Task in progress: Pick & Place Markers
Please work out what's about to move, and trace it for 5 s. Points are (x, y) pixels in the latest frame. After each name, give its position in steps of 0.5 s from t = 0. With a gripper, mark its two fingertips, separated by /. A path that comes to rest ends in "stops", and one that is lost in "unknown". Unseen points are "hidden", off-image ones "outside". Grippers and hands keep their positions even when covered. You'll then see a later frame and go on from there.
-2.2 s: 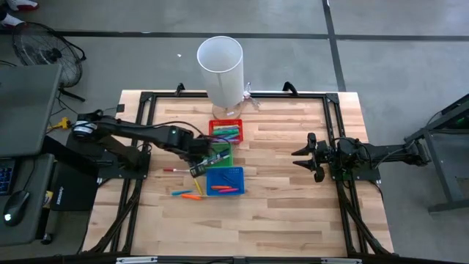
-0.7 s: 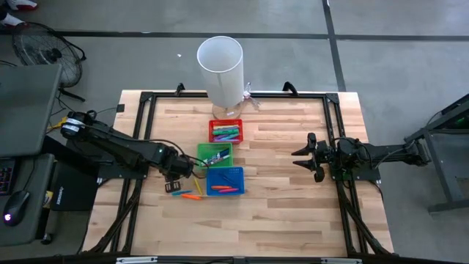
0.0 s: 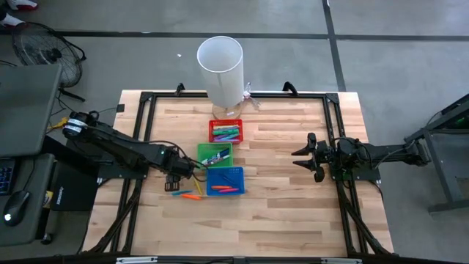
robot's left gripper: (179, 168)/(178, 175) (176, 169)/(176, 176) (175, 169)/(175, 176) (176, 168)/(176, 176) (176, 171)/(175, 176) (176, 174)/(176, 175) (176, 174)/(176, 175) (176, 173)/(176, 174) (179, 172)/(179, 173) (196, 160)/(197, 161) (211, 154)/(211, 155)

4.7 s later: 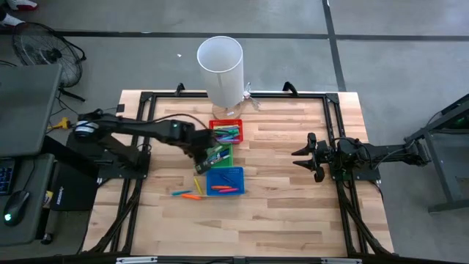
robot's left gripper: (205, 156)/(205, 157) (209, 154)/(209, 155) (209, 153)/(209, 154) (209, 154)/(210, 156) (209, 154)/(210, 157) (209, 156)/(211, 158) (201, 160)/(202, 162) (185, 172)/(186, 175) (177, 189)/(178, 192) (176, 191)/(177, 193) (176, 189)/(177, 196)

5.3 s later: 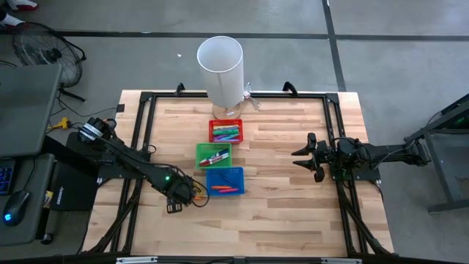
robot's left gripper: (177, 188)/(178, 197) (176, 189)/(177, 196) (177, 193)/(177, 194) (175, 193)/(175, 194) (177, 193)/(177, 194) (191, 191)/(191, 192) (208, 184)/(208, 185) (220, 180)/(220, 181) (219, 178)/(219, 179) (217, 181)/(217, 182) (216, 182)/(217, 185)

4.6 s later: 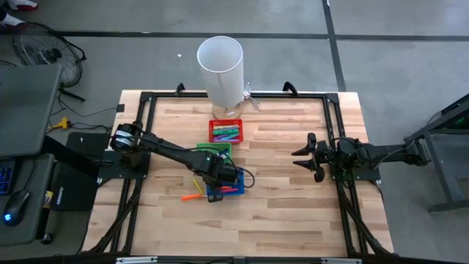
robot's left gripper: (217, 182)/(217, 183) (216, 182)/(217, 186) (213, 181)/(213, 187) (201, 182)/(202, 188) (191, 190)/(192, 196) (189, 196)/(190, 203) (191, 192)/(192, 202) (192, 192)/(192, 200) (191, 194)/(192, 202) (191, 195)/(192, 202) (192, 198)/(192, 199)

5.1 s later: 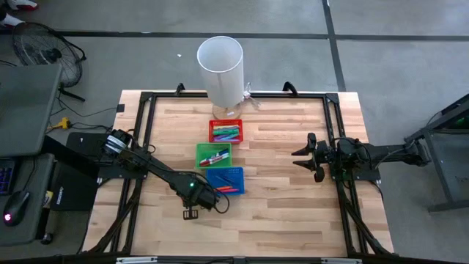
robot's left gripper: (192, 198)/(192, 199) (191, 198)/(191, 199) (187, 196)/(187, 197) (198, 197)/(198, 198) (214, 187)/(214, 188) (224, 181)/(224, 182) (225, 180)/(224, 181) (224, 178)/(224, 179) (223, 180)/(222, 181) (224, 177)/(221, 185) (219, 174)/(217, 182)

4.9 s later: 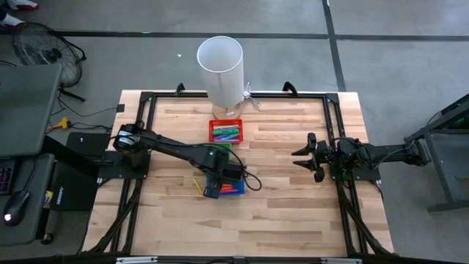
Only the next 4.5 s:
robot's left gripper: (221, 172)/(219, 181) (214, 177)/(209, 186) (202, 183)/(196, 190) (201, 182)/(195, 189) (202, 181)/(196, 187) (202, 181)/(195, 187) (199, 181)/(192, 186) (201, 183)/(195, 188) (199, 184)/(192, 189) (196, 185)/(190, 191)

